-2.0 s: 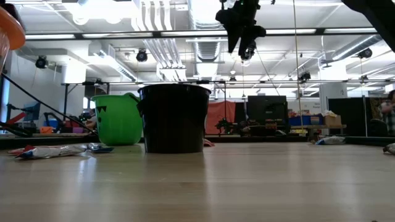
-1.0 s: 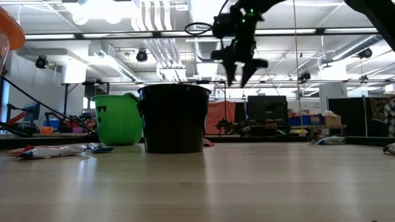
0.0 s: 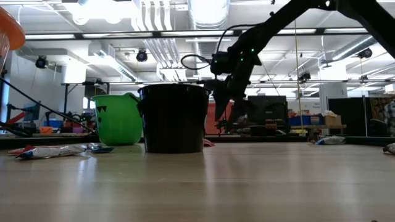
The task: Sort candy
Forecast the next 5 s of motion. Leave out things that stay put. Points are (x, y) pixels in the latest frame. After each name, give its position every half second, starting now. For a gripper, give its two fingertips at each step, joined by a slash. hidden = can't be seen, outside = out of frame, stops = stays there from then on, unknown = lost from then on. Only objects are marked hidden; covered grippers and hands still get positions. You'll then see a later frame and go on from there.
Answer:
pink-red wrapped candy: (206, 142) (206, 142) (206, 142) (206, 142) (206, 142) (206, 142) (207, 142) (207, 142) (208, 141) (211, 135) (215, 112)
robot's right gripper: (216, 120)/(226, 126) (204, 118)/(213, 124) (211, 126)/(218, 131) (209, 126)/(214, 130) (193, 123)/(198, 126) (198, 130)/(202, 132) (195, 132)/(199, 134) (198, 145)/(202, 147) (202, 144)/(202, 145) (206, 141)/(206, 141) (209, 113)/(209, 113)

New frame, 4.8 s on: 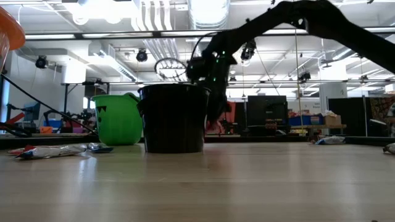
pink-red wrapped candy: (214, 127) (216, 89) (207, 59) hidden hidden hidden hidden hidden hidden hidden hidden
robot's right gripper: (209, 128)/(209, 128) (212, 90)/(212, 90) (204, 58)/(204, 58) (174, 28)/(174, 28) outside outside outside outside outside outside outside

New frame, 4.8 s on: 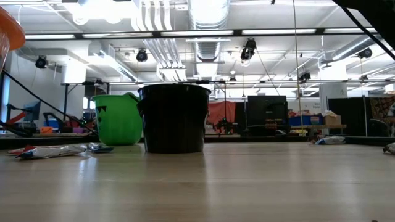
robot's right gripper: outside outside outside outside outside outside outside outside (195, 33)/(206, 42) (195, 59)/(206, 64) (157, 43)/(168, 54)

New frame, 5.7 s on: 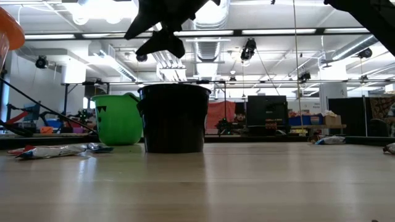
black bucket: (174, 118) (174, 118) (174, 118) (174, 118) (174, 118) (174, 118) (174, 118) (174, 118) (194, 111) (208, 115) (214, 117)
robot's left gripper: outside (77, 14)/(76, 7) (74, 55)/(76, 50) (87, 74)/(92, 69) (107, 100)/(116, 94) (106, 116)/(118, 111) (89, 123)/(103, 120) (87, 131)/(103, 129) (86, 144)/(103, 142) (95, 143)/(111, 141) (91, 143)/(107, 142)
robot's right gripper: (128, 36)/(136, 50) (157, 32)/(166, 44) outside/(198, 9) (209, 18)/(215, 23) (214, 25)/(220, 29) (215, 26)/(221, 30) (215, 26)/(222, 30) (225, 30)/(231, 34) (227, 31)/(233, 34) (227, 29)/(232, 34) (226, 27)/(231, 33)

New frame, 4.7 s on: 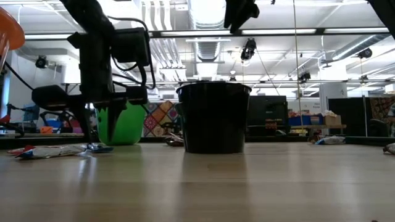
blue wrapped candy: (99, 148) (96, 147) (96, 149) (110, 147) (130, 116) (144, 69) (135, 51) (129, 58) (125, 72) hidden hidden
robot's left gripper: (92, 143)/(108, 141) (90, 147)/(106, 146) (96, 151)/(106, 151) (117, 146)/(118, 146) (136, 116)/(136, 116) (148, 69)/(148, 69) (139, 48)/(139, 48) (121, 53)/(121, 53) (120, 73)/(120, 73) (125, 81)/(126, 80) (123, 82)/(128, 79)
robot's right gripper: (226, 28)/(231, 33) (226, 27)/(231, 33) (227, 28)/(231, 33) (227, 28)/(231, 33) (230, 29)/(233, 33) (230, 29)/(233, 33) (225, 32)/(232, 37) (218, 43)/(226, 48) (218, 38)/(226, 44) (221, 34)/(228, 39) (223, 34)/(230, 40)

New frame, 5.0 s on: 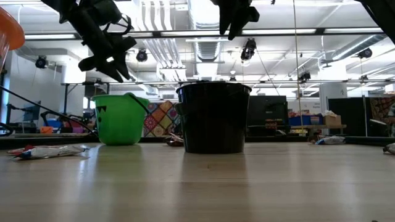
red wrapped candy: (33, 149) (33, 149) (33, 149) (33, 149) (33, 149) (33, 149) (33, 149) (33, 149) (33, 149) (54, 146) (58, 144)
robot's left gripper: (123, 82)/(128, 79) (125, 78)/(130, 73) (123, 53)/(127, 46) (99, 59)/(103, 51) (66, 64)/(71, 55) (57, 76)/(63, 69) (52, 104)/(59, 99) (48, 120)/(60, 113) (33, 141)/(47, 137) (36, 154)/(44, 153) (45, 151)/(45, 151)
robot's right gripper: (223, 34)/(230, 40) (223, 34)/(230, 40) (202, 20)/(209, 30) (201, 23)/(208, 32) (205, 24)/(210, 33) (208, 25)/(213, 34) (213, 28)/(217, 36) (218, 22)/(221, 29) (223, 20)/(226, 27) stops

